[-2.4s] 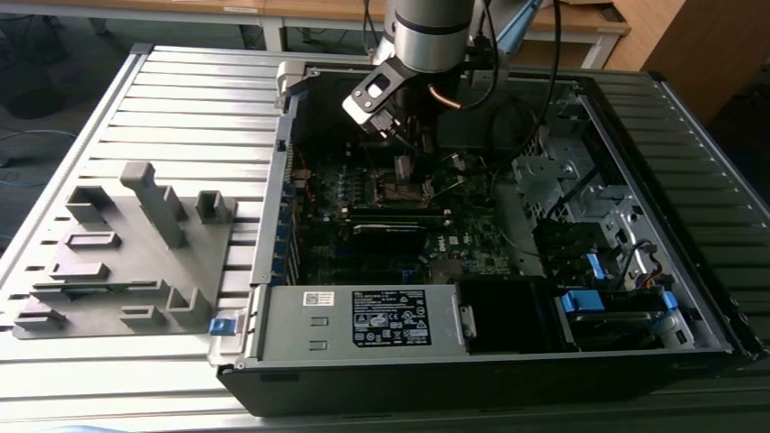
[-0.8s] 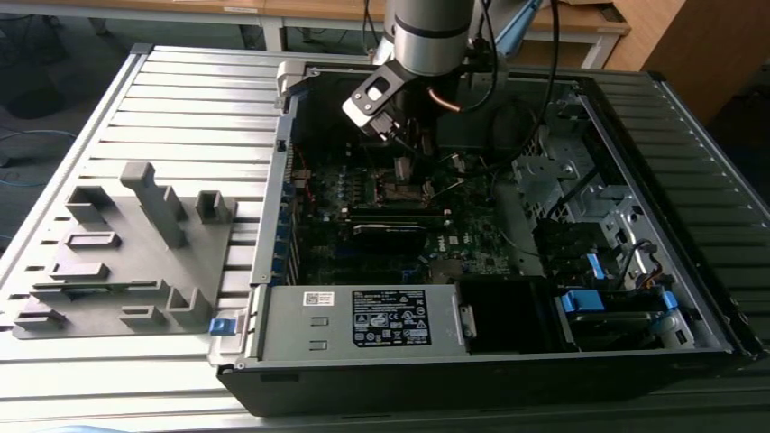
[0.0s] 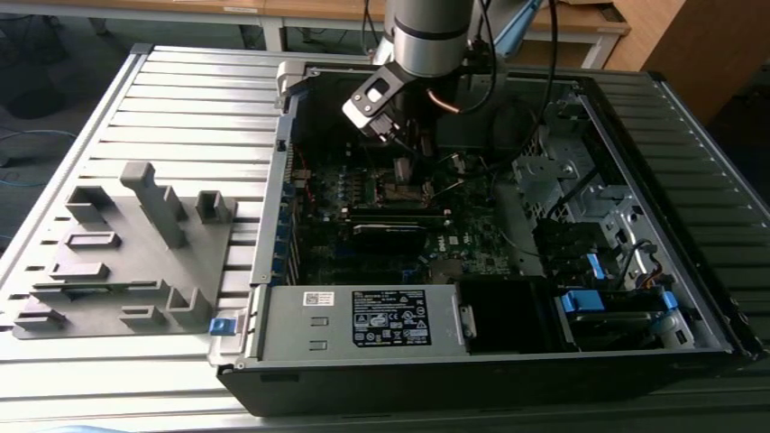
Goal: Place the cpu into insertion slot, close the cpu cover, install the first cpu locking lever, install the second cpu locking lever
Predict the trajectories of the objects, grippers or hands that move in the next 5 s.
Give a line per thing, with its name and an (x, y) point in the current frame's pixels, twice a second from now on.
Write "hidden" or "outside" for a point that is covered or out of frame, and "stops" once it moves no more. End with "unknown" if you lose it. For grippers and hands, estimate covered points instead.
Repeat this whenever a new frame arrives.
square silver CPU: (407, 170) (406, 171) (405, 172) (405, 172) (404, 173) (401, 175) (400, 178) stops

